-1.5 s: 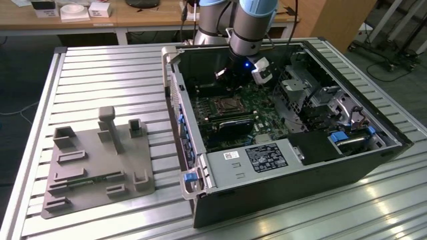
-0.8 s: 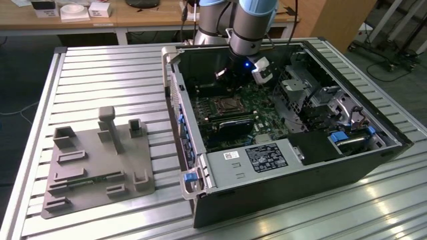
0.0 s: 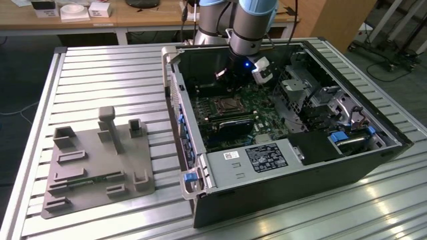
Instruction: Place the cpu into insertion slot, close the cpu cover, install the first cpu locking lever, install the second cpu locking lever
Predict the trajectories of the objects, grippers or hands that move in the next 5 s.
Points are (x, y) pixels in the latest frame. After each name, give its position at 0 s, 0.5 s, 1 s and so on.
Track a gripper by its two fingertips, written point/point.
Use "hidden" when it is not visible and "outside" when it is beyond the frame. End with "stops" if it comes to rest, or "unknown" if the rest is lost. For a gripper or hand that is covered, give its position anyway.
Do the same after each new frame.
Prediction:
gripper: (230, 96)/(230, 96) (230, 96)/(230, 96) (231, 95)/(231, 95) (231, 93)/(231, 93) (231, 91)/(231, 91) (230, 89)/(230, 89) (229, 88)/(229, 88) stops

